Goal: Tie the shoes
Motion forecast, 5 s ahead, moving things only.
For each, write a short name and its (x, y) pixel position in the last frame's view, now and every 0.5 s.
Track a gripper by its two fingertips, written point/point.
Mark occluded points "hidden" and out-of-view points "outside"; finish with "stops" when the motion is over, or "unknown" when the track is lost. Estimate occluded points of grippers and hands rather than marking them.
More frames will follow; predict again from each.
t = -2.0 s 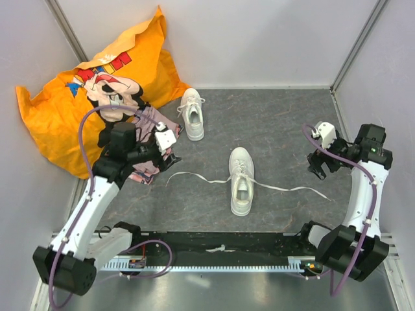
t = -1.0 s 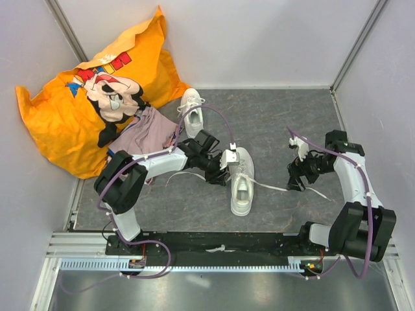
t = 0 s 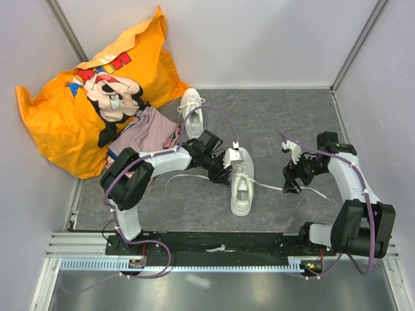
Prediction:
robot's left gripper: (229, 178)/(229, 183) (225, 176)/(225, 182) (229, 174)/(229, 180) (231, 179)/(231, 179) (228, 176)/(228, 176) (227, 171)/(228, 177) (226, 178)/(226, 185) (222, 191)/(223, 196) (230, 183)/(231, 187) (229, 187)/(230, 190) (230, 190)/(230, 190)

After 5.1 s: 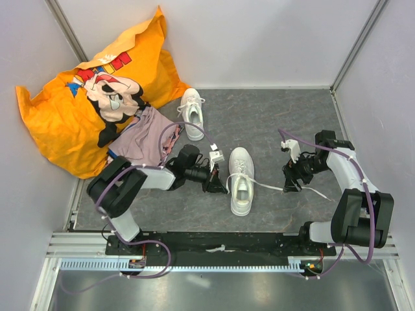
white shoelace: (248, 181) (252, 183) (254, 182) (254, 180) (250, 172) (239, 166) (234, 172) stops
robot's left gripper: (228, 191)/(228, 191) (231, 178)/(231, 178) (235, 171)/(235, 171) (235, 171)/(235, 171) (234, 171)/(234, 171) (235, 171)/(235, 171) (234, 172)/(234, 172) stops
robot's right gripper: (284, 190)/(292, 179) (284, 190)/(292, 178) (284, 196)/(291, 184) (290, 192)/(296, 183) (289, 164)/(289, 164) (230, 140)/(230, 140) (231, 147)/(236, 138) (243, 172)/(242, 156) (237, 175)/(233, 161) (236, 175)/(233, 163) (239, 180)/(236, 164)

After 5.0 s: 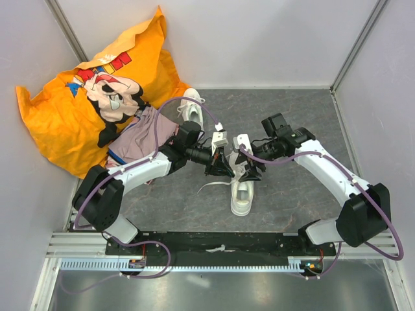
robot's left gripper: (235, 175)/(235, 175) (235, 175)/(235, 175) (227, 164)/(227, 171) (210, 154)/(209, 164) (217, 165)/(213, 175) (216, 171)/(216, 171) (204, 179)/(202, 183) (209, 166)/(205, 174) (215, 167)/(210, 173) (207, 173)/(207, 173) (199, 174)/(199, 174)
robot's right gripper: (239, 180)/(235, 164) (235, 176)/(233, 170) (234, 174)/(234, 174) (238, 166)/(238, 166) stops

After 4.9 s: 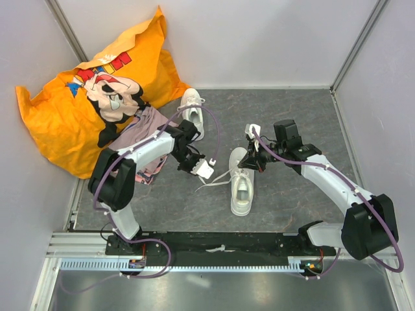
white shoelace: (230, 178) (230, 178) (237, 179) (239, 181) stops
robot's left gripper: (199, 175)/(199, 175) (206, 178)/(206, 178) (241, 189)/(241, 189) (278, 184)/(276, 188) (238, 154)/(238, 164) (221, 151)/(224, 159) (213, 161)/(216, 168) stops
robot's right gripper: (238, 165)/(238, 165) (238, 164)/(238, 164) (237, 160)/(237, 160) (236, 158)/(236, 158) (235, 160)/(235, 160) (229, 167)/(229, 167) (222, 170)/(224, 162) (246, 174)/(248, 166) (251, 190)/(252, 184) (252, 189)/(252, 189) (251, 184)/(251, 184)

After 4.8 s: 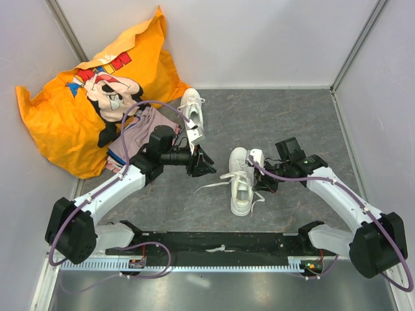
robot's left gripper: (214, 163)/(216, 170) (223, 169)/(225, 182) (230, 167)/(236, 180) (231, 167)/(239, 179) (235, 169)/(241, 179) (238, 169)/(242, 176) (240, 173)/(240, 173) (238, 176)/(238, 176) (238, 177)/(238, 177) (237, 174)/(239, 178) (238, 173)/(239, 176)
robot's right gripper: (253, 189)/(253, 189) (246, 179)/(246, 179) (242, 174)/(242, 174) (242, 169)/(242, 169) (241, 169)/(241, 169) (239, 171)/(239, 171) (239, 170)/(239, 170) (236, 171)/(243, 169) (236, 172)/(238, 172) stops

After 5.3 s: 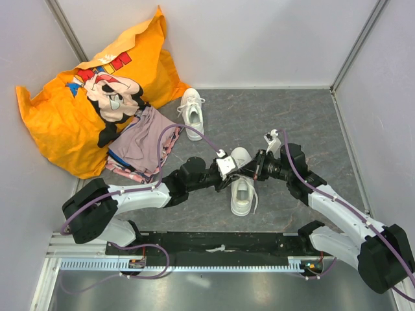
robot's right gripper: (237, 171)/(237, 171) (239, 169)/(242, 169) (243, 169)/(247, 168) (245, 171)/(245, 171) (246, 168)/(246, 168) (245, 167)/(245, 167) (245, 168)/(245, 168) (246, 169)/(246, 169) (245, 169)/(245, 169) (245, 170)/(246, 170) (249, 165)/(253, 163)

